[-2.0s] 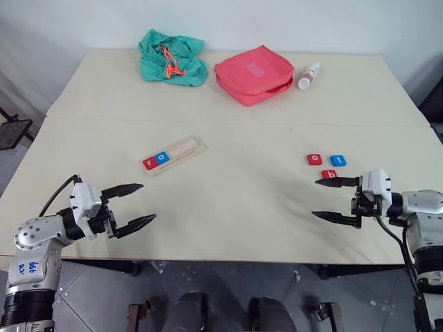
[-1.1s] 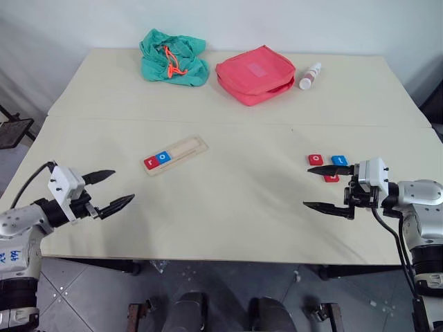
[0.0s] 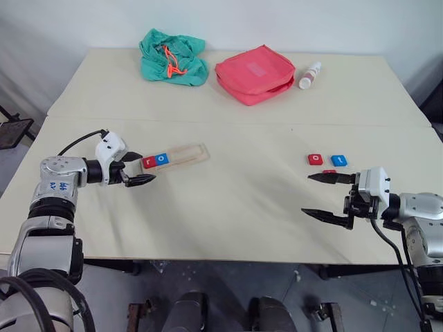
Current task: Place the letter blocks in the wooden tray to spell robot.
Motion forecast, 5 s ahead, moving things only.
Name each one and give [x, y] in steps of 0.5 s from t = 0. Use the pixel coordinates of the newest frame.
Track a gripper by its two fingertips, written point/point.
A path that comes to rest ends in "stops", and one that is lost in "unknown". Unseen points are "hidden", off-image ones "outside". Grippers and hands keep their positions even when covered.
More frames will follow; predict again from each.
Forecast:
wooden tray: [174, 158] [174, 165] [175, 158] [174, 156] [174, 156] [174, 156] [175, 156] [187, 162] [219, 179] [250, 197] [260, 208]
red letter r block: [149, 163] [149, 162] [153, 167] [154, 167] [154, 167] [156, 166] [156, 166] [166, 171] [193, 183] [220, 196] [231, 205]
blue letter o block: [161, 160] [161, 162] [164, 160] [164, 159] [164, 159] [165, 158] [166, 158] [176, 164] [205, 179] [235, 194] [245, 205]
left gripper: [143, 156]/[156, 176] [145, 154]/[159, 174] [145, 164]/[155, 186] [146, 165]/[159, 185] [140, 154]/[156, 174] [148, 157]/[165, 176] [150, 160]/[167, 178] [160, 165]/[173, 183] [189, 175]/[196, 197] [219, 186]/[220, 212] [228, 191]/[228, 218]
right gripper: [307, 176]/[301, 209] [308, 176]/[301, 208] [307, 169]/[300, 201] [307, 168]/[298, 200] [307, 169]/[298, 201] [307, 169]/[298, 201] [307, 169]/[299, 200] [308, 168]/[300, 199] [316, 176]/[311, 208] [330, 188]/[328, 221] [336, 188]/[331, 221]

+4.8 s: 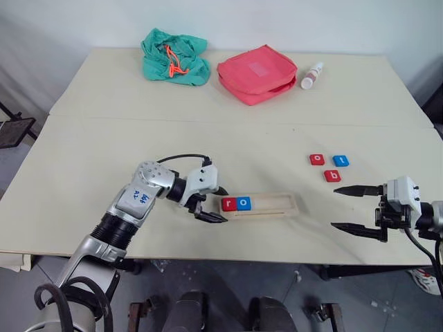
red letter b block: [330, 176] [330, 176] [330, 176] [330, 176] [330, 176] [330, 176] [330, 176] [330, 175] [330, 180] [325, 200] [322, 207]
left gripper: [228, 194]/[228, 221] [228, 185]/[228, 215] [218, 170]/[222, 202] [202, 173]/[207, 206] [197, 182]/[201, 216] [197, 183]/[201, 217] [197, 184]/[203, 219] [196, 184]/[204, 219] [195, 183]/[202, 217] [193, 183]/[197, 218] [191, 186]/[195, 220]
right gripper: [333, 191]/[330, 223] [339, 184]/[331, 217] [350, 177]/[329, 201] [360, 188]/[329, 197] [364, 196]/[333, 202] [359, 189]/[329, 194] [349, 178]/[322, 183] [341, 172]/[320, 176] [338, 179]/[322, 181] [333, 199]/[315, 200] [330, 204]/[313, 214]

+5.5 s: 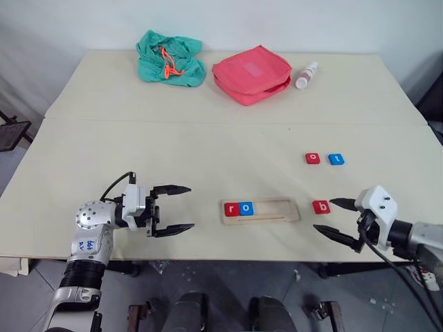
red letter b block: [321, 207] [323, 208] [321, 209] [313, 191] [272, 199] [267, 203] [262, 210] stops
left gripper: [191, 190]/[195, 225] [187, 197]/[191, 233] [184, 198]/[189, 234] [182, 190]/[188, 225] [185, 190]/[190, 225] [183, 192]/[189, 228] [183, 191]/[188, 227] [184, 190]/[190, 225] [185, 190]/[191, 225] [184, 192]/[191, 227] [188, 187]/[195, 222]
right gripper: [330, 201]/[313, 225] [324, 195]/[322, 224] [319, 200]/[320, 217] [311, 183]/[310, 199] [271, 191]/[269, 207] [264, 196]/[264, 211] [260, 193]/[262, 223] [267, 202]/[268, 223] [265, 218]/[264, 221] [264, 214]/[263, 216] [306, 181]/[303, 186]

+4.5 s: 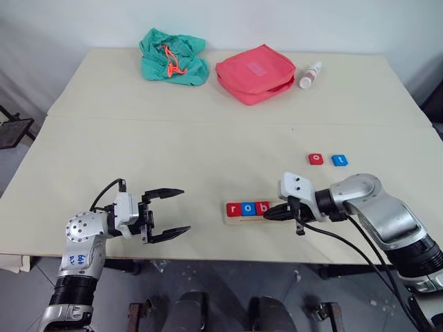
red letter o block: [314, 159] [314, 159] [314, 159] [314, 159] [314, 159] [311, 158] [309, 158] [308, 167] [320, 202] stops
right gripper: [264, 214]/[263, 216] [306, 181]/[303, 186] [330, 185]/[317, 195] [354, 189]/[331, 203] [342, 160]/[316, 171] [325, 151]/[299, 158] [317, 152]/[291, 158] [315, 164]/[298, 166] [328, 199]/[310, 199] [326, 195]/[316, 208] [323, 192]/[321, 218]

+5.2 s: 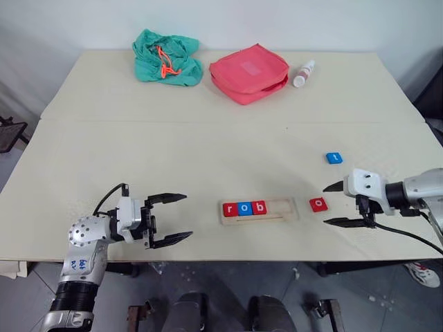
red letter o block: [318, 205] [309, 199] [297, 191] [277, 202] [274, 205] stops
left gripper: [187, 196]/[193, 232] [185, 196]/[192, 231] [184, 192]/[192, 227] [184, 192]/[192, 227] [183, 193]/[192, 228] [184, 191]/[193, 226] [184, 192]/[193, 226] [184, 192]/[193, 226] stops
right gripper: [323, 191]/[323, 221] [311, 188]/[312, 212] [297, 183]/[297, 200] [276, 194]/[276, 209] [272, 194]/[274, 215] [272, 191]/[274, 215] [269, 196]/[270, 206] [276, 197]/[276, 200] [289, 209]/[289, 212] [284, 204]/[284, 207] [295, 189]/[295, 191]

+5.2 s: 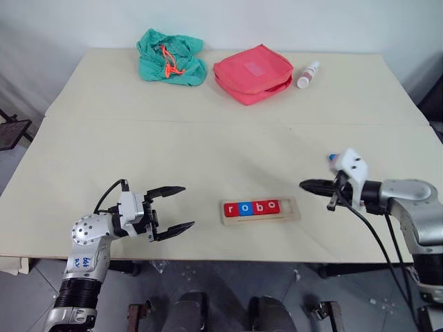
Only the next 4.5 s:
blue letter t block: [334, 158] [338, 160] [334, 158] [333, 158] [334, 161] [329, 184] [322, 202] stops
left gripper: [186, 188]/[195, 222] [186, 189]/[193, 223] [186, 190]/[191, 224] [184, 191]/[190, 225] [182, 191]/[190, 225] [182, 191]/[189, 226] [183, 190]/[189, 225] [182, 189]/[189, 224] [181, 194]/[187, 230] [177, 197]/[184, 233]
right gripper: [300, 183]/[300, 185] [348, 181]/[327, 188] [363, 170]/[333, 176] [349, 152]/[322, 158] [342, 156]/[322, 160] [336, 181]/[318, 182] [336, 194]/[311, 196] [340, 193]/[314, 207] [324, 194]/[318, 222] [317, 193]/[319, 218]

